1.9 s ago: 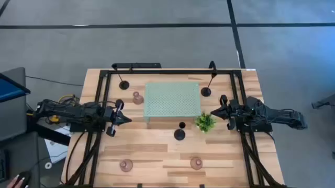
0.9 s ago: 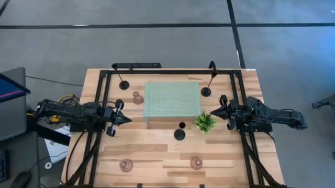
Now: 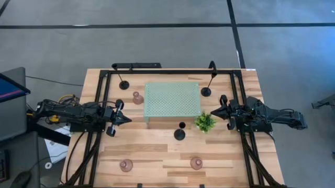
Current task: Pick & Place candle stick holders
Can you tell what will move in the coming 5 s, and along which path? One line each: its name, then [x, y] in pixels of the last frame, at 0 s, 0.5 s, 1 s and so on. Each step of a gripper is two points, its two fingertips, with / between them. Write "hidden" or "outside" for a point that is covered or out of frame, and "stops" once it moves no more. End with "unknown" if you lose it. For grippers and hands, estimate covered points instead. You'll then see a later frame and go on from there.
robot's left gripper: [132, 121]/[132, 121] [132, 121]/[132, 121] [132, 121]/[132, 121] [132, 121]/[132, 121] [132, 121]/[132, 121] [132, 121]/[132, 121] [132, 121]/[132, 121] [133, 121]/[133, 121] [135, 114]/[135, 114] [133, 101]/[133, 101] [123, 88]/[123, 88]

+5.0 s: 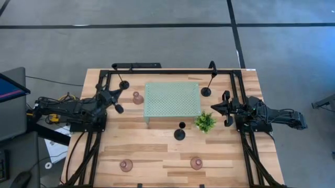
robot's left gripper: [123, 88]/[123, 88] [120, 86]/[120, 86] [125, 91]/[125, 91] [119, 86]/[119, 86] [118, 84]/[120, 86] [111, 78]/[118, 80] [113, 76]/[122, 78] [115, 72]/[124, 73] [115, 71]/[121, 71] [119, 71]/[119, 71] [123, 72]/[124, 72]

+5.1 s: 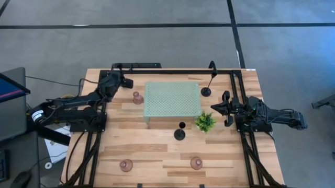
tall black candlestick holder: [119, 76] [126, 67] [146, 67] [161, 74] [168, 80] [171, 81] stops
robot's left gripper: [123, 70]/[124, 70] [130, 61]/[131, 61] [149, 61]/[149, 62] [167, 71]/[167, 72] [172, 78]/[172, 78] [175, 78]/[175, 78] [174, 75]/[174, 76] [174, 74]/[174, 77] [170, 72]/[172, 77] [165, 72]/[167, 77] [155, 79]/[156, 82]

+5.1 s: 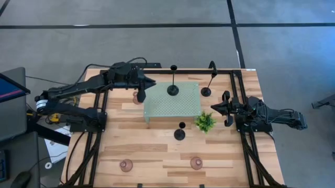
robot's left gripper: [155, 83]/[155, 84] [148, 97]/[148, 97] [143, 105]/[143, 106] [143, 108]/[143, 108] stops

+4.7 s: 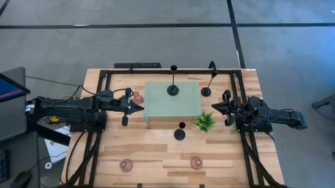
robot's left gripper: [144, 108]/[144, 109] [144, 108]/[144, 109] [144, 103]/[144, 103] [142, 104]/[142, 104] [135, 97]/[135, 97] [133, 104]/[133, 104] [134, 107]/[134, 107] [131, 108]/[131, 108] [129, 104]/[130, 105] [126, 98]/[130, 101] [124, 97]/[132, 102]

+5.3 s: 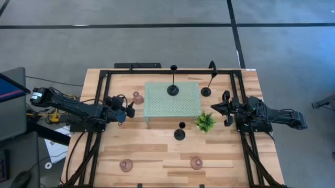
pink glass candle holder: [138, 98] [138, 98] [138, 98] [138, 98] [138, 98] [137, 98] [136, 98] [135, 98] [141, 96] [146, 93] [152, 90]
robot's left gripper: [124, 97]/[133, 102] [125, 96]/[134, 101] [132, 98]/[140, 104] [132, 95]/[140, 101] [130, 91]/[139, 95] [134, 92]/[140, 95] [135, 92]/[139, 94] [134, 93]/[137, 95] [130, 90]/[134, 92] [133, 78]/[137, 81] [153, 85]/[156, 89]

